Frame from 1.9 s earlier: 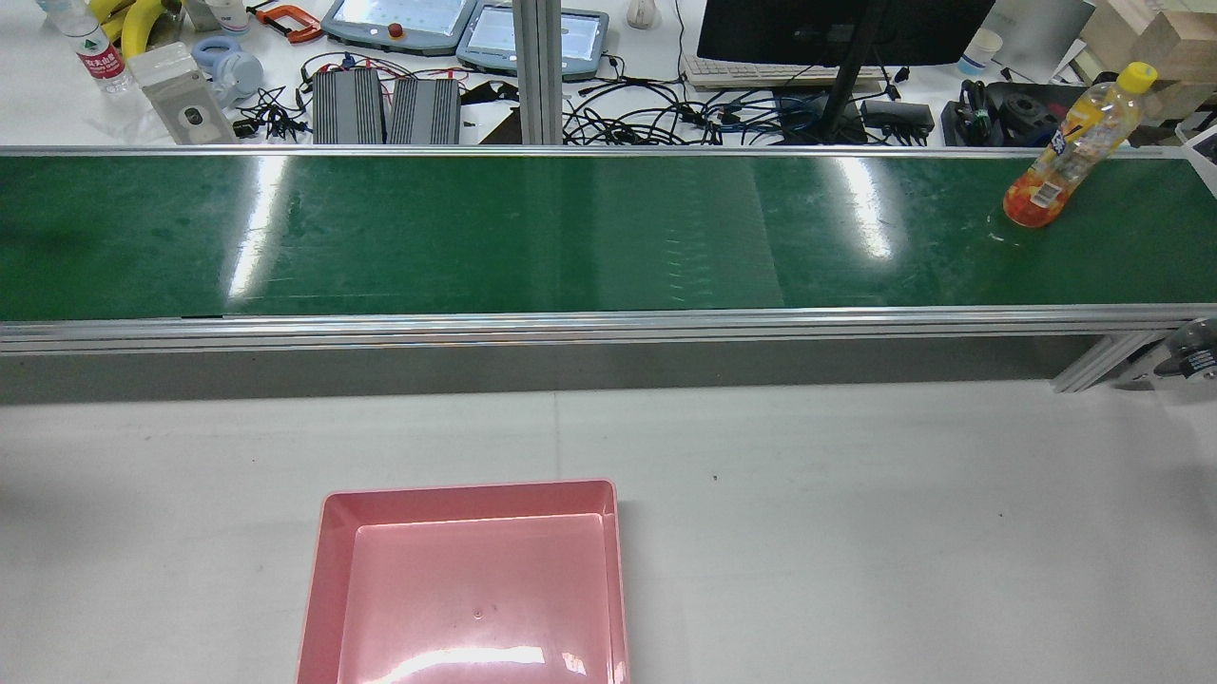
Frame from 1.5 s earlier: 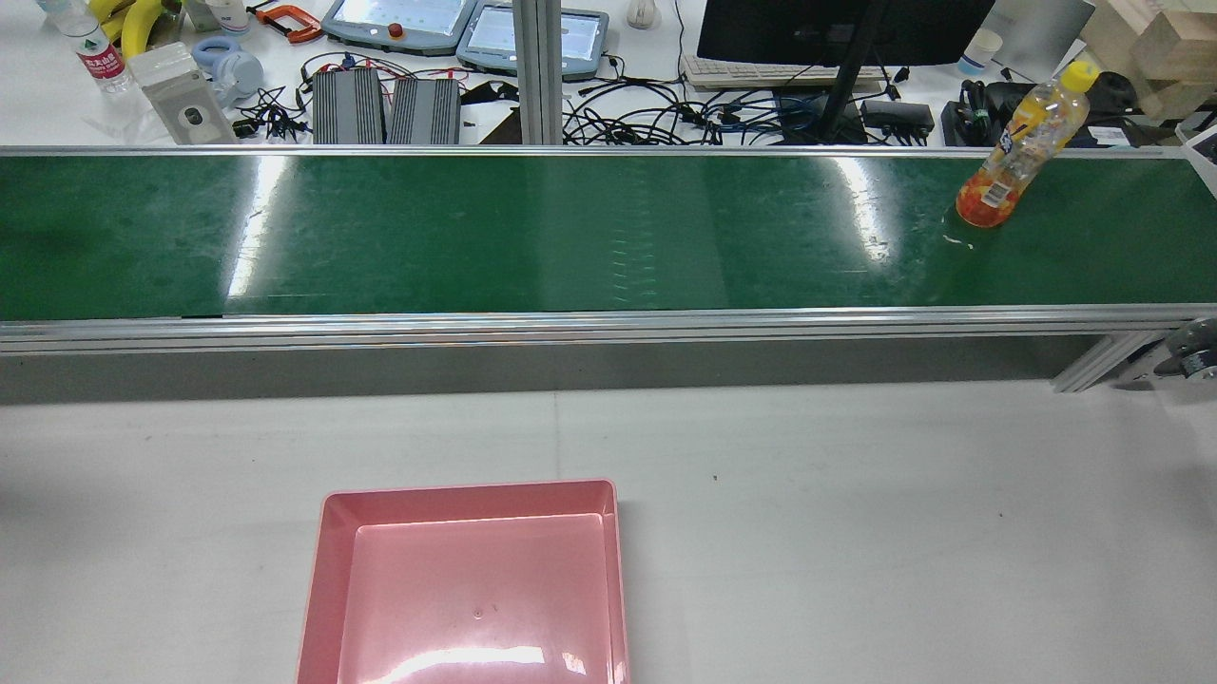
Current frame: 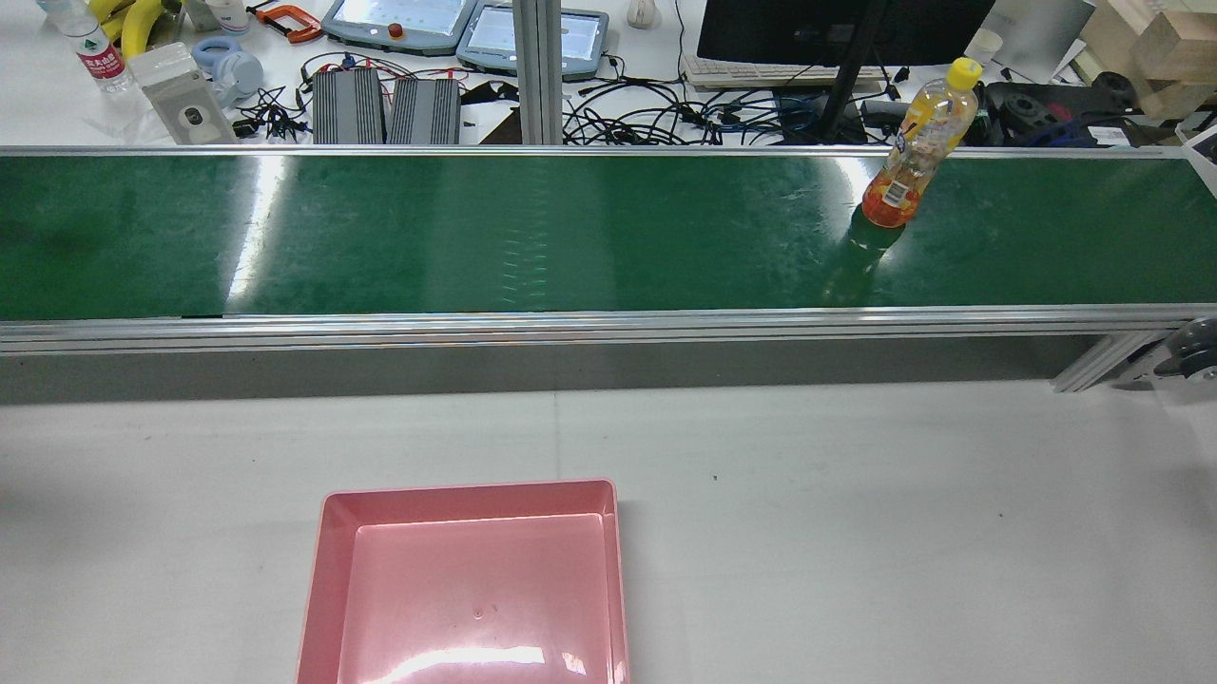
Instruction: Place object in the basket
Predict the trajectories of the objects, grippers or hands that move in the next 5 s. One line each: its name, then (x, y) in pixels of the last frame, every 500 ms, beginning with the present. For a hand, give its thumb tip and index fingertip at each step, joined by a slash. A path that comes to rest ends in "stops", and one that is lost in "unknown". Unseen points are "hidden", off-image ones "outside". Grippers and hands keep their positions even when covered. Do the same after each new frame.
orange drink bottle with yellow cap: (920, 146) (882, 146) (844, 145) (812, 144) (784, 144) (752, 143) (705, 142) (671, 142) (626, 142) (581, 141) (542, 141)

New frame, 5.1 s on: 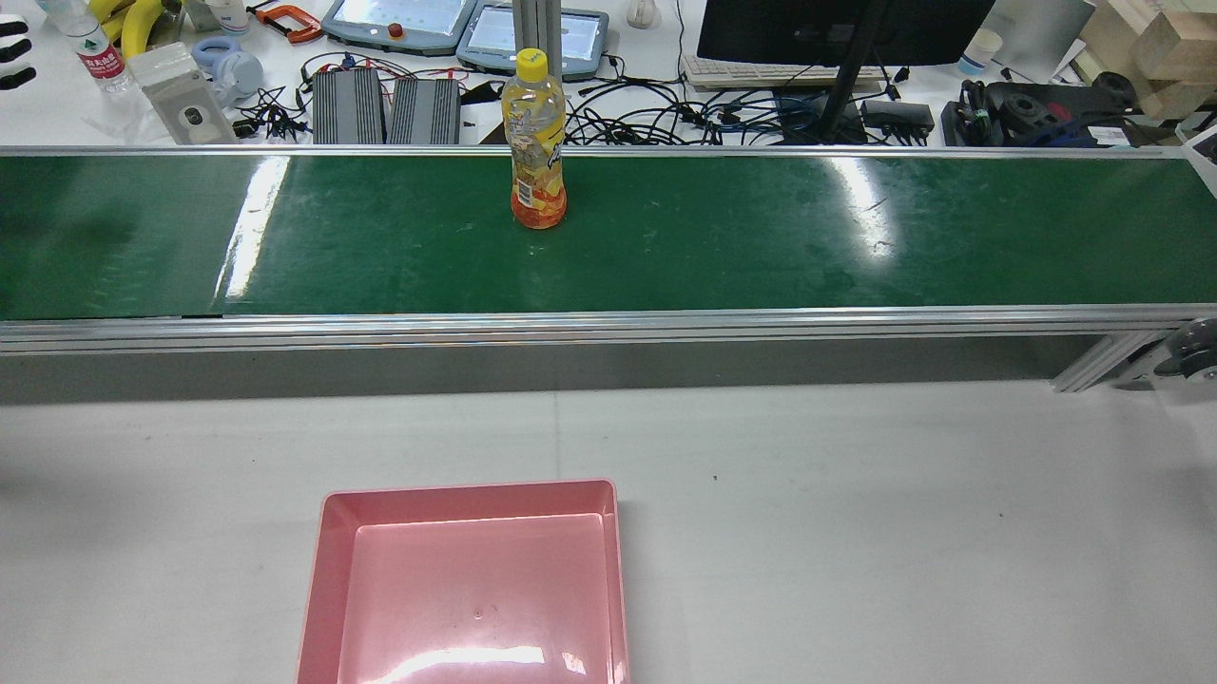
orange drink bottle with yellow cap: (534, 141) (478, 141) (442, 141) (405, 139) (368, 139) (319, 139) (315, 133) (316, 126) (430, 174) (527, 297) (547, 392)
robot hand: (0, 122)/(27, 27) (73, 120)/(128, 12) (151, 131)/(209, 19) (223, 151)/(280, 43) (255, 156)/(312, 54) (308, 168)/(363, 69) (320, 152)/(364, 93) (327, 132)/(360, 119) (439, 183)/(475, 174) (535, 318)/(569, 307) (556, 422)/(589, 402)

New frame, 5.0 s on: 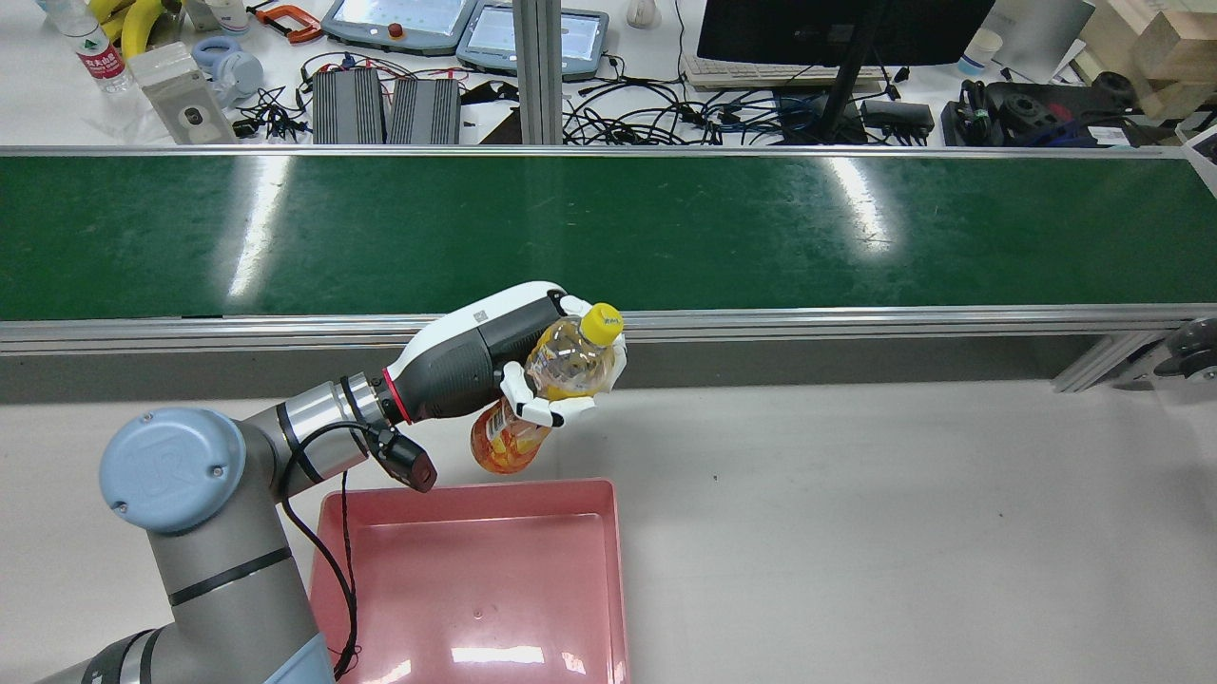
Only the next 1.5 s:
orange drink bottle with yellow cap: (548, 389) (528, 448) (525, 503) (545, 595)
robot hand: (557, 418)/(588, 403) (523, 512)/(623, 386) (505, 552)/(638, 373) (495, 543)/(635, 356)

